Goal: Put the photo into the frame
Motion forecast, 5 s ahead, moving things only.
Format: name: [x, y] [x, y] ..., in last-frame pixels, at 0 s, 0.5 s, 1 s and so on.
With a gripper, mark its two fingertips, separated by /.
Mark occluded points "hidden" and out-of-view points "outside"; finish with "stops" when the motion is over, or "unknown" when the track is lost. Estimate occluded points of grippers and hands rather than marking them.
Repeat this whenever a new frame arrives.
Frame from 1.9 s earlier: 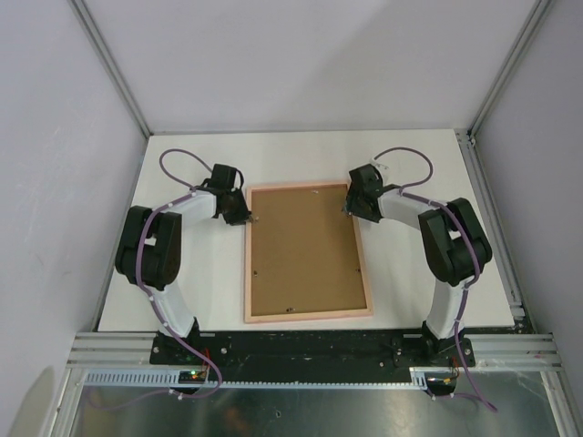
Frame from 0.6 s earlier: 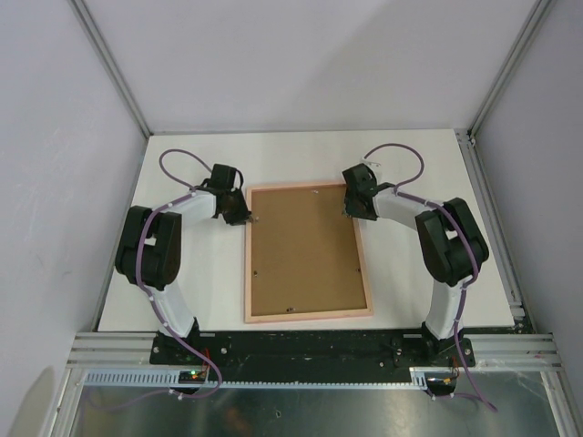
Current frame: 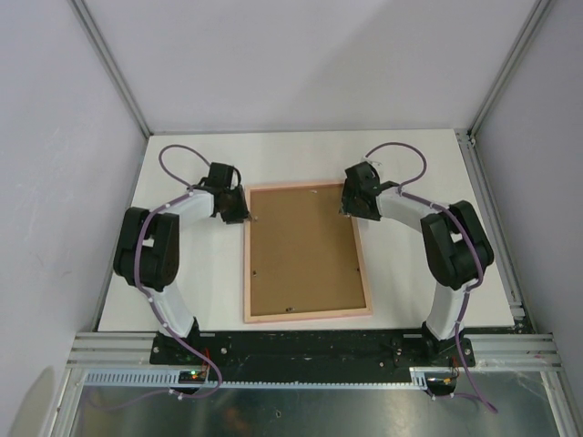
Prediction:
pink picture frame: [303, 249] [304, 249] [305, 249] [306, 249] [306, 249] [306, 249] [306, 249] [306, 249] [307, 241] [307, 236] [307, 235]
robot's left gripper: [244, 220]/[250, 218] [237, 208]/[253, 205] [240, 214]/[257, 212] [243, 214]/[260, 212] [245, 214]/[261, 214] [247, 219]/[261, 219] [249, 218]/[255, 218] [250, 218]/[253, 218] [256, 207]/[258, 207] [255, 197]/[266, 197] [238, 210]/[257, 209]
robot's right gripper: [346, 211]/[368, 215] [350, 218]/[370, 221] [356, 233]/[364, 234] [357, 233]/[364, 234] [357, 234]/[364, 235] [357, 234]/[364, 235] [357, 234]/[363, 235] [358, 234]/[363, 235] [353, 231]/[369, 234] [355, 229]/[374, 233] [360, 245]/[372, 247]

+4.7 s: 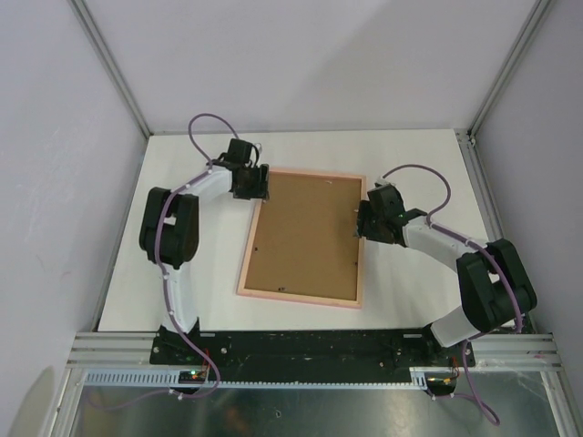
pink picture frame: [307, 235] [307, 235] [307, 235] [307, 235] [306, 235] [305, 235] [305, 231] [308, 216] [308, 207] stops
robot's left gripper: [251, 198]/[267, 198] [235, 223]/[253, 222] [239, 240]/[257, 239] [241, 248]/[257, 247] [243, 250]/[254, 249] [245, 249]/[250, 248] [245, 244]/[249, 244] [252, 207]/[255, 208] [226, 186]/[244, 178] [235, 244]/[246, 229] [251, 249]/[262, 234]
robot's right gripper: [357, 233]/[375, 237] [359, 245]/[368, 247] [359, 246]/[364, 247] [359, 246]/[364, 247] [358, 247]/[363, 247] [358, 247]/[362, 247] [356, 247]/[360, 248] [327, 258]/[347, 258] [343, 240]/[366, 244] [347, 232]/[369, 237] [348, 234]/[371, 239]

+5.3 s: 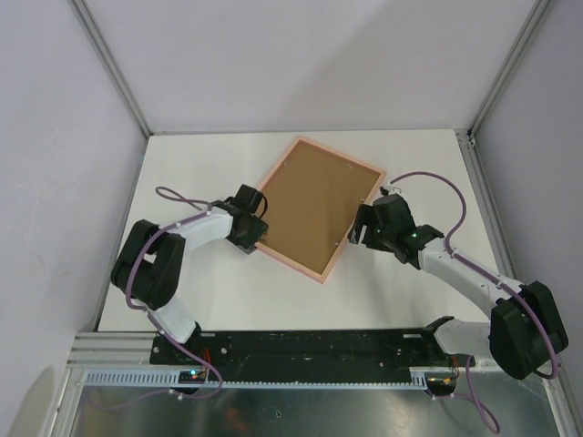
pink picture frame: [308, 207] [313, 206] [310, 215] [308, 234] stops
robot's left gripper: [255, 247]/[264, 235] [257, 239]/[259, 237] [241, 217]/[241, 217] [242, 214]/[242, 214] [242, 214]/[242, 214] [242, 214]/[242, 214] [241, 213]/[241, 213] [240, 213]/[240, 213] [240, 213]/[240, 213] [239, 213]/[241, 213] [232, 200]/[250, 198]
robot's right gripper: [350, 235]/[373, 241] [353, 233]/[376, 239] [359, 230]/[381, 236] [370, 228]/[393, 235] [370, 240]/[393, 246] [367, 253]/[386, 257] [374, 254]/[382, 256] [376, 254]/[382, 255] [371, 255]/[386, 258] stops

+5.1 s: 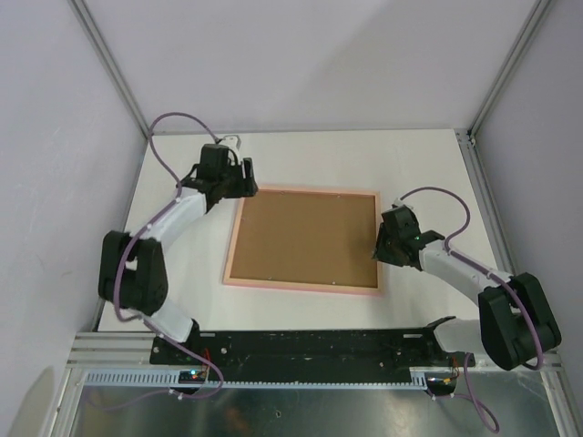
pink picture frame: [305, 238] [305, 238] [307, 235] [308, 229] [311, 228] [311, 227] [304, 210] [313, 172] [306, 156] [285, 159] [289, 195]
robot's left gripper: [238, 190]/[257, 189] [288, 228]/[312, 240] [320, 266]/[339, 293] [339, 284]/[350, 314] [329, 266]/[339, 290] [331, 264]/[333, 268] [329, 241]/[330, 245] [336, 166]/[341, 171] [333, 130]/[340, 135] [279, 102]/[286, 102] [260, 158]/[264, 155]
robot's right gripper: [375, 256]/[385, 259] [374, 263]/[382, 264] [377, 265]/[381, 265] [380, 251]/[384, 252] [382, 252]/[385, 253] [383, 250]/[387, 251] [381, 216]/[408, 224] [417, 189]/[445, 206] [415, 190]/[442, 208] [399, 200]/[426, 215] [387, 212]/[412, 227]

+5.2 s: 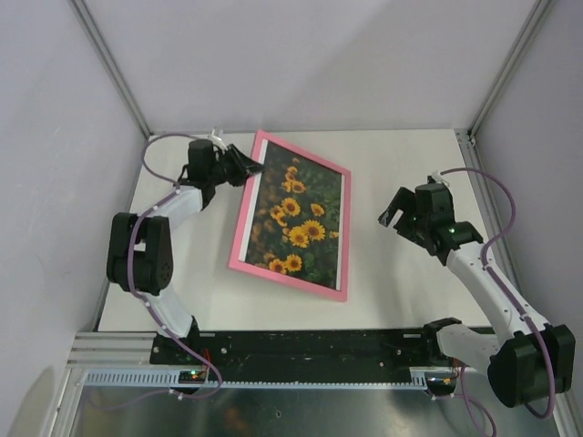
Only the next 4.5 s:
pink picture frame: [294, 215] [304, 227] [304, 234] [304, 235] [304, 236] [306, 235] [310, 232] stops
robot's left gripper: [262, 171]/[265, 168] [267, 192]/[272, 187] [259, 206]/[272, 195] [240, 211]/[256, 200] [232, 232]/[232, 232] [249, 233]/[249, 233] [252, 230]/[252, 230] [252, 230]/[252, 230] [252, 233]/[252, 233] [232, 209]/[251, 201]
robot's right gripper: [381, 218]/[406, 232] [370, 226]/[394, 238] [367, 230]/[391, 242] [363, 236]/[386, 247] [374, 247]/[376, 248] [366, 248]/[368, 249] [369, 240]/[371, 241] [369, 237]/[372, 239] [369, 235]/[372, 236] [372, 217]/[394, 227]

